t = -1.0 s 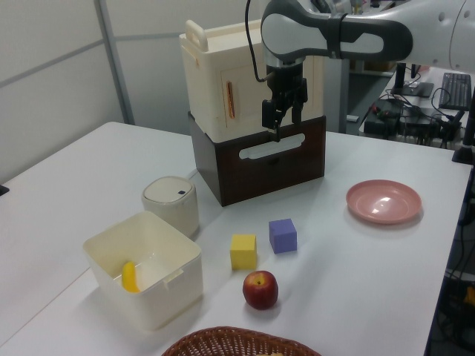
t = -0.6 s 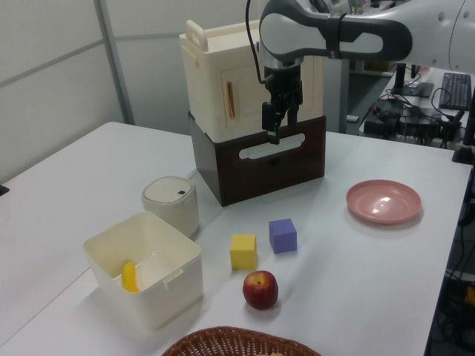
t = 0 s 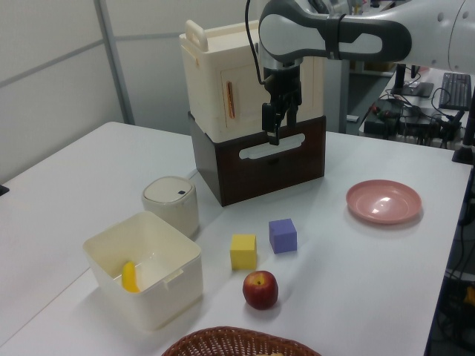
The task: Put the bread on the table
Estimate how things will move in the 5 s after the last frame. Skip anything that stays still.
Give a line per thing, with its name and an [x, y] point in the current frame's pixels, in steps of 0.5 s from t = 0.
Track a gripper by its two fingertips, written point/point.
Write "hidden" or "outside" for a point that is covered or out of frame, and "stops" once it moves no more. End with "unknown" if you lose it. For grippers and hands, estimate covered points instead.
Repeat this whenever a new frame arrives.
gripper: [292, 127]/[275, 144] [291, 127]/[275, 144] [291, 127]/[275, 144] [292, 127]/[275, 144] [292, 127]/[276, 144] [290, 134]/[275, 152] [287, 161]/[276, 180] [277, 208]/[273, 232] [274, 271]/[272, 299] [261, 332]/outside outside

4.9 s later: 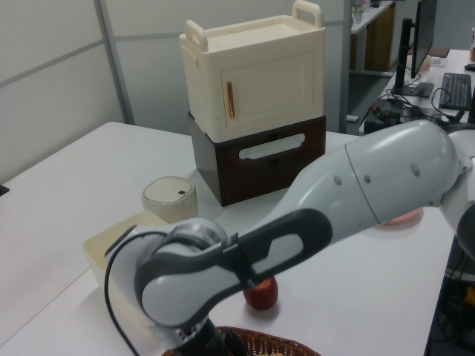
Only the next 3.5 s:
golden bread roll: hidden hidden hidden hidden [258, 265] [282, 215] [325, 258] [322, 263]
gripper: outside outside outside outside [267, 269]/[266, 272] [292, 212]/[291, 214] [304, 180]/[298, 194] [295, 151]/[283, 171]

